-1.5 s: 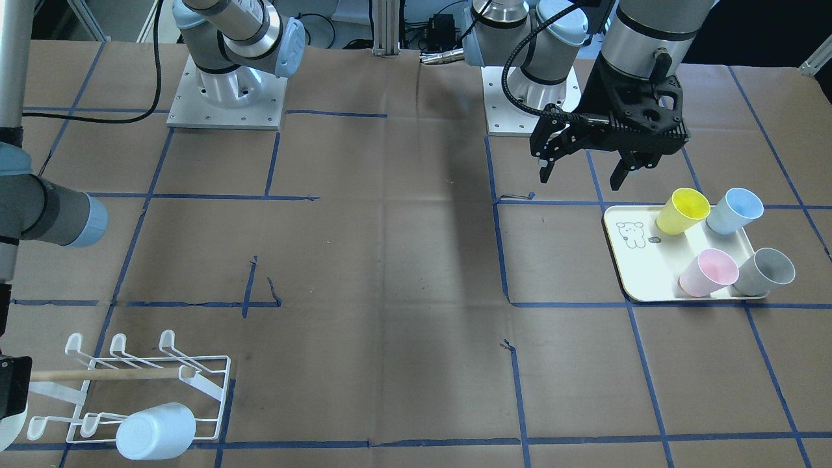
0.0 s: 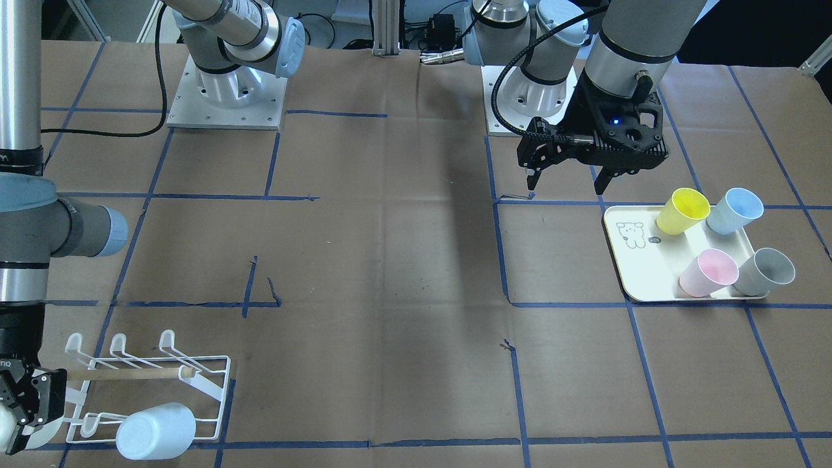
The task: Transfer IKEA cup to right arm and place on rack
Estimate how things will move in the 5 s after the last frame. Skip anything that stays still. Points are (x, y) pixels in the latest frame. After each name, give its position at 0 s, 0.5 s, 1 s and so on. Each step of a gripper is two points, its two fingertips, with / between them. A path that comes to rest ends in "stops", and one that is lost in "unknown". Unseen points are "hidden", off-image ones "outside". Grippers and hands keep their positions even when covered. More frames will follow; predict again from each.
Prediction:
white cup: (23, 426) (38, 427) (53, 428) (56, 430) stops
robot's right gripper: (13, 459)/outside (36, 451)/outside (29, 441)/outside (33, 393)/outside (120, 307)/(53, 306) (185, 222)/(122, 220) (224, 164)/(158, 160) (235, 145)/(170, 142) stops

